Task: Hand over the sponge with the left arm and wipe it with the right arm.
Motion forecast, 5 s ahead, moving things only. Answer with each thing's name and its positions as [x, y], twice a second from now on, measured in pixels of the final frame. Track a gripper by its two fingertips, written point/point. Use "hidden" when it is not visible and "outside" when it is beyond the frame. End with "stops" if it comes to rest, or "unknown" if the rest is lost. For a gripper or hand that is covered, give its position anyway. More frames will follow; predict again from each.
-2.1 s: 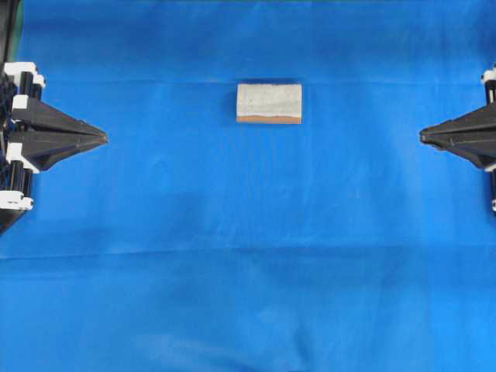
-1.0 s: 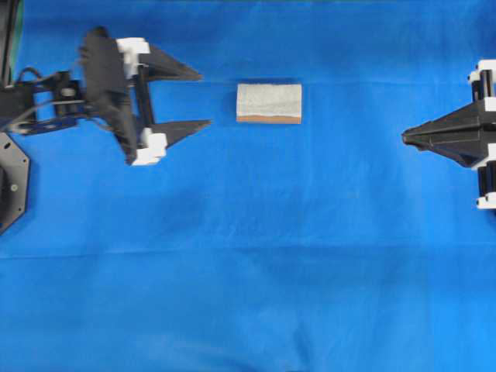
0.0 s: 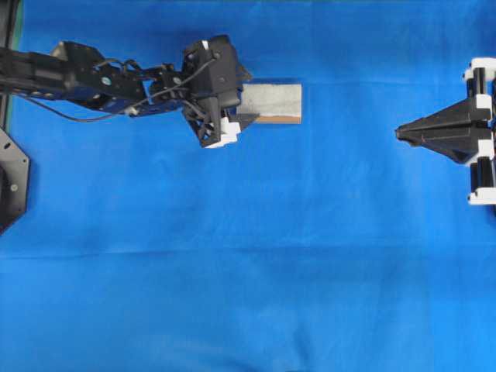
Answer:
grey and orange sponge: [269, 103] [269, 103] [269, 115] [268, 158] [269, 183] [270, 184] [270, 184] [270, 185] [268, 185] [268, 184] [278, 182]
robot's left gripper: [252, 73]/[261, 122] [252, 81]/[260, 125] [255, 96]/[259, 118] [252, 148]/[255, 171] [255, 171]/[257, 195] [256, 171]/[258, 195] [255, 171]/[258, 195] [255, 171]/[258, 195] [255, 173]/[257, 194] [257, 171]/[259, 196] [235, 158]/[234, 207]
robot's right gripper: [403, 143]/[402, 126] [399, 143]/[398, 126] [398, 142]/[398, 125] [396, 131]/[396, 115] [392, 134]/[392, 117] [358, 164]/[357, 139] [303, 200]/[302, 142] [279, 207]/[281, 152] [273, 211]/[276, 159] [277, 199]/[278, 173] [294, 197]/[294, 171]

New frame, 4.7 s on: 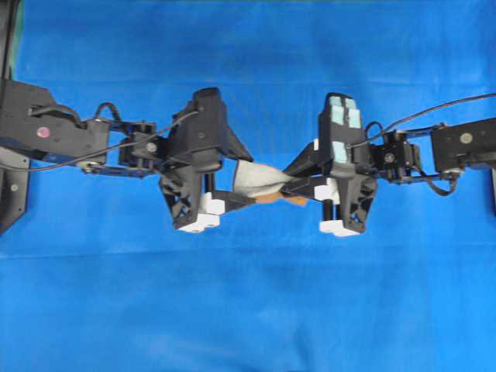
grey and orange sponge: [270, 183] [283, 182] [276, 191] [270, 196] [266, 188] [265, 194] [265, 200] [268, 164] [271, 128] [268, 141] [265, 154]
robot's left gripper: [254, 157]/[257, 205] [211, 155]/[209, 206] [198, 152]/[195, 203] stops
robot's right gripper: [282, 198]/[282, 172] [298, 197]/[297, 171] [288, 204]/[287, 179] [279, 212]/[279, 189] [278, 173]/[281, 152] [283, 137]/[288, 116] [277, 222]/[278, 200] [277, 168]/[280, 146] [281, 150]/[286, 129] [276, 231]/[277, 209] [274, 178]/[277, 157]

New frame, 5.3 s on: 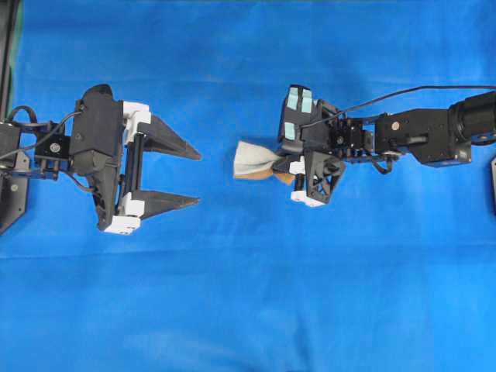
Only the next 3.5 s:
robot's left gripper: [199, 154]/[196, 204] [199, 154]/[197, 204] [199, 154]/[197, 204] [199, 154]/[196, 205] [199, 154]/[196, 204] [169, 147]/[164, 199] [97, 139]/[89, 192] [73, 146]/[64, 196]
robot's right gripper: [275, 170]/[278, 149] [275, 175]/[281, 145] [276, 184]/[284, 138] [286, 181]/[292, 129] [293, 185]/[297, 129] [333, 180]/[336, 121] [418, 175]/[417, 113] [439, 183]/[438, 126]

